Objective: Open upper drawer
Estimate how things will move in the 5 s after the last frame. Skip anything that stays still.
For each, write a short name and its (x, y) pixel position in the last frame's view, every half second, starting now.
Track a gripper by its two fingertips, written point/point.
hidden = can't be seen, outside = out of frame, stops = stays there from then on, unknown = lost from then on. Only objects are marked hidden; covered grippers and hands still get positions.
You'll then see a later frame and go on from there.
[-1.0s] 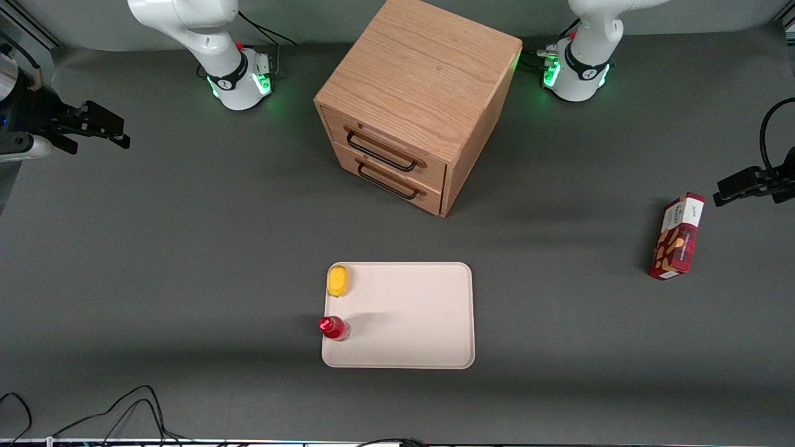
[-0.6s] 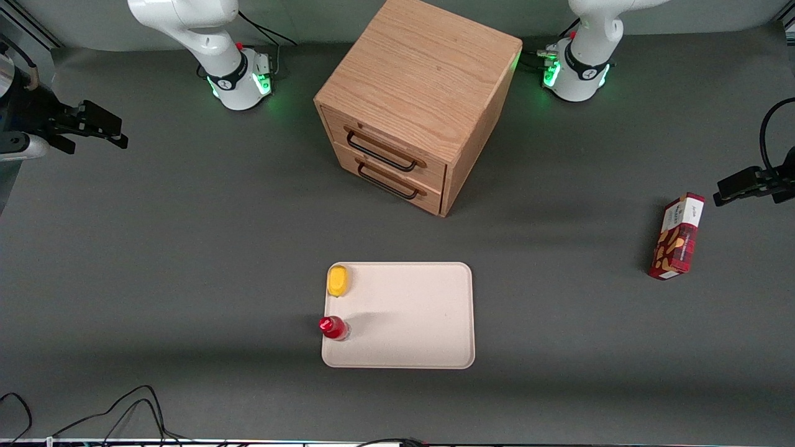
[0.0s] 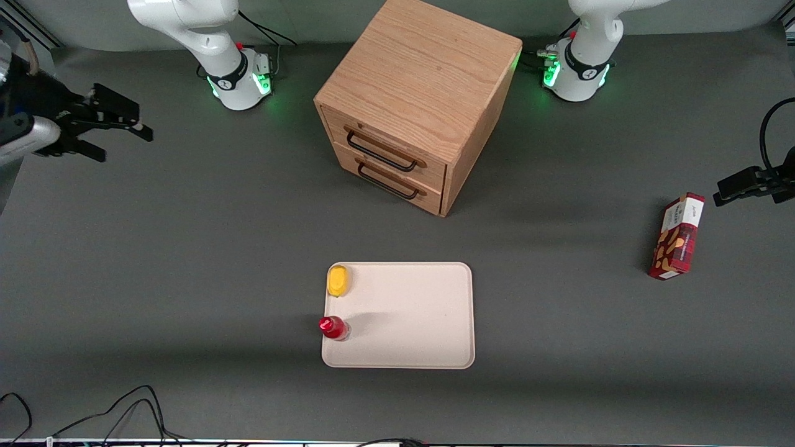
wooden upper drawer with black handle: (411, 106) (411, 106) (411, 106) (411, 106) (411, 106) (404, 118) (390, 142) (378, 161) (371, 172) (364, 183) (361, 189)
gripper: (110, 157)/(153, 138) (254, 167)/(286, 134) (340, 168)/(362, 132) (361, 178)/(380, 144) (362, 183)/(381, 150) (358, 195)/(377, 163) (338, 229)/(359, 198) (319, 250)/(338, 218) (309, 265)/(328, 232) (311, 277)/(328, 243) (308, 286)/(319, 247)

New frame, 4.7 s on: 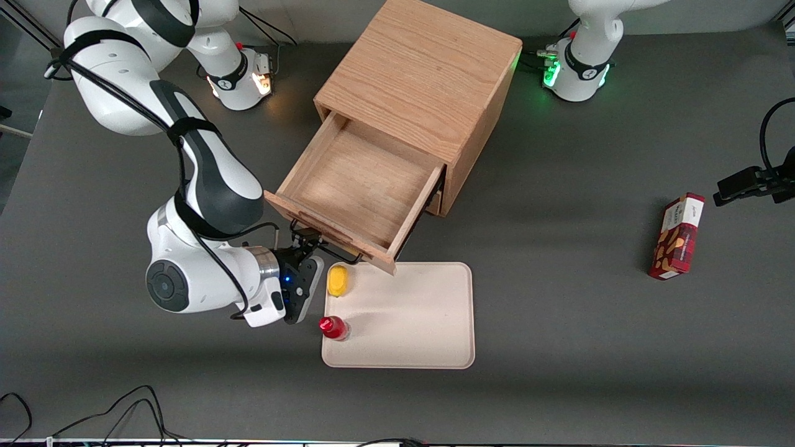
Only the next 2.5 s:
gripper: (310, 282)/(324, 245) (304, 286)/(314, 246) (227, 264)/(250, 217) (115, 163)/(166, 126) (81, 117)/(134, 101) (101, 116)/(149, 109)

